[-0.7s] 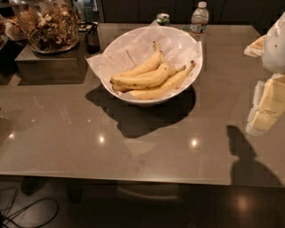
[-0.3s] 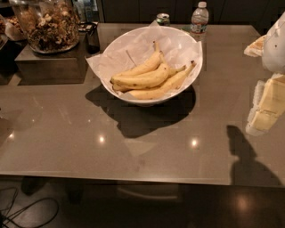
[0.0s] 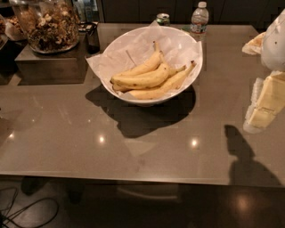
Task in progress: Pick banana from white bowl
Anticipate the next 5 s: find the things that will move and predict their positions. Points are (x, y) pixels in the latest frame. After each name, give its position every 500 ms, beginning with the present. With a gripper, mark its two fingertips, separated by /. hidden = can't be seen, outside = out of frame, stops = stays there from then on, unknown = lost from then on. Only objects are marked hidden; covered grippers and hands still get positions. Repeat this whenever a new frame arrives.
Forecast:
robot gripper: (250, 129)/(244, 50) (216, 114)/(205, 42) (185, 101)/(168, 37) (165, 93)/(145, 34) (166, 94)/(147, 33) (164, 89)/(148, 34) (159, 87)/(146, 40) (155, 87)/(143, 45) (152, 90)/(141, 50) (152, 92)/(142, 54) (153, 94)/(144, 61)

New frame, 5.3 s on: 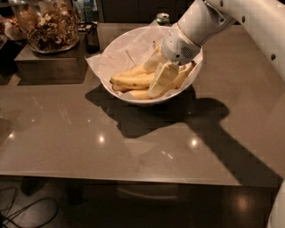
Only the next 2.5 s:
yellow banana: (144, 77) (144, 77) (146, 77) (149, 67) (150, 61) (151, 61)
robot gripper: (152, 94)/(146, 67) (151, 90)/(147, 71) (151, 89)/(149, 72) (155, 80)/(152, 62) (158, 76)/(154, 55) (159, 77)/(155, 53)

